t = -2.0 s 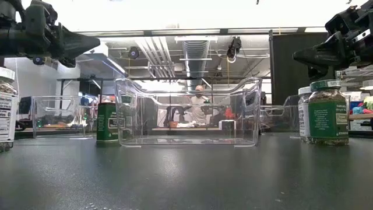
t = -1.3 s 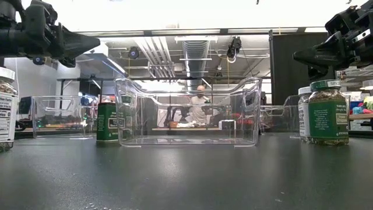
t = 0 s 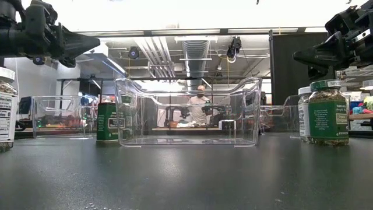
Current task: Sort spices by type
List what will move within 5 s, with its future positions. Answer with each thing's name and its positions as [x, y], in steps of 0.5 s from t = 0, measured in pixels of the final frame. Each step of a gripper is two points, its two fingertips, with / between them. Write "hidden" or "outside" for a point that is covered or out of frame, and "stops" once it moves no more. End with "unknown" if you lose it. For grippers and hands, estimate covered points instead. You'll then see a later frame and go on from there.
left gripper: [100, 41]/[99, 44] [100, 41]/[99, 44] [100, 41]/[99, 44] [100, 40]/[99, 43] [100, 40]/[99, 43] [101, 37]/[100, 40] [105, 41]/[103, 44] [103, 56]/[101, 58] [87, 44]/[74, 44] [60, 33]/[35, 33] [38, 49]/[17, 50]
right gripper: [294, 54]/[294, 58] [294, 54]/[294, 58] [294, 54]/[294, 58] [293, 52]/[293, 55] [293, 49]/[293, 52] [292, 39]/[292, 42] [285, 14]/[285, 18] [276, 18]/[276, 21] [277, 25]/[277, 29] [278, 26]/[278, 30] [280, 26]/[280, 30]

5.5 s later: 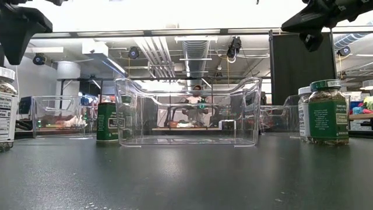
white-lidded bagel seasoning jar: [2, 110] [2, 110] [2, 110] [2, 110] [12, 82] [114, 20] [154, 44] [157, 64] [159, 84] [161, 100] [161, 110]
left gripper: [16, 64]/[0, 67] [16, 80]/[0, 80] [15, 94]/[0, 93] [13, 90]/[0, 91] [26, 61]/[3, 58] [112, 0]/[99, 0] [152, 22]/[147, 24] [157, 45]/[153, 47] [162, 67]/[158, 70] [164, 85]/[161, 87] [164, 93]/[161, 96]
right gripper: [282, 26]/[282, 30] [282, 29]/[282, 33] [282, 30]/[283, 34] [282, 32]/[283, 36] [282, 33]/[283, 37] [282, 33]/[283, 37] [286, 38]/[286, 43] [287, 41]/[287, 46] [288, 45]/[288, 49] stops

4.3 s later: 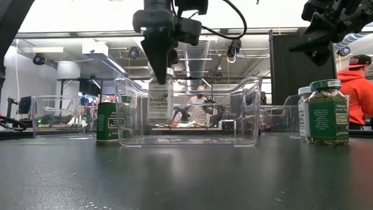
white-lidded bagel seasoning jar: [161, 96] [161, 106] [161, 114] stops
left gripper: [164, 81]/[161, 84] [164, 90]/[161, 92] [164, 94]/[161, 97] [166, 73]/[162, 76] [169, 29]/[167, 31] outside outside outside outside outside outside
right gripper: [288, 47]/[289, 51] [288, 47]/[289, 51] [288, 47]/[289, 51] [288, 47]/[289, 51] [287, 45]/[288, 50] [283, 39]/[283, 43] [278, 30]/[280, 32] [314, 32]/[317, 28] [327, 43]/[337, 41] [326, 58]/[346, 64] [318, 85]/[341, 86]

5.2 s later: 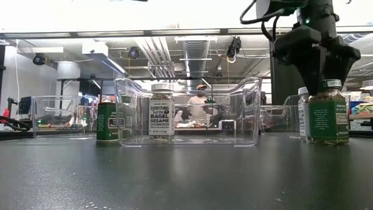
green-labelled oregano jar: [328, 113] [328, 113] [336, 97] [277, 47] [252, 74] [264, 88] [275, 101] [278, 109] [280, 116] stops
left gripper: outside outside outside [147, 0]/[145, 2] [147, 0]/[145, 2] [146, 3]/[144, 6] [144, 5]/[142, 9] stops
right gripper: [314, 96]/[338, 94] [315, 99]/[335, 97] [320, 84]/[340, 82] [268, 32]/[288, 34] [245, 59]/[259, 61] [256, 76]/[270, 76] [268, 92]/[280, 92] [271, 101]/[283, 100] [272, 107]/[285, 107] [268, 106]/[287, 106] [257, 86]/[274, 86]

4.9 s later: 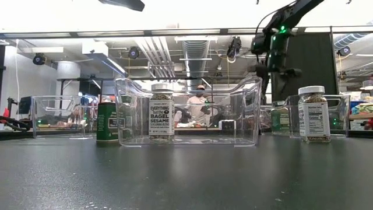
right gripper: [261, 97]/[279, 96] [243, 44]/[251, 49] [245, 16]/[249, 22] [254, 8]/[256, 13] [276, 7]/[278, 13] [293, 7]/[297, 14] outside outside [274, 7]/[276, 12] stops

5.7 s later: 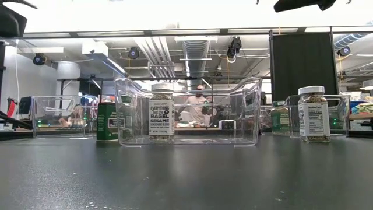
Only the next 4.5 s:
green spice tin: hidden hidden hidden hidden [97, 62] [89, 90] [90, 103] [91, 109] [91, 112] [91, 114]
left gripper: outside outside outside outside [102, 58]/[96, 57] [94, 88]/[88, 87] [96, 100]/[90, 99] [99, 105]/[92, 104] [99, 107]/[93, 106] [100, 109]/[93, 107]
right gripper: [274, 7]/[276, 12] [274, 9]/[277, 14] [274, 9]/[277, 14] [274, 10]/[277, 15] [273, 11]/[275, 16] [268, 15]/[271, 19] [264, 22]/[266, 26] stops

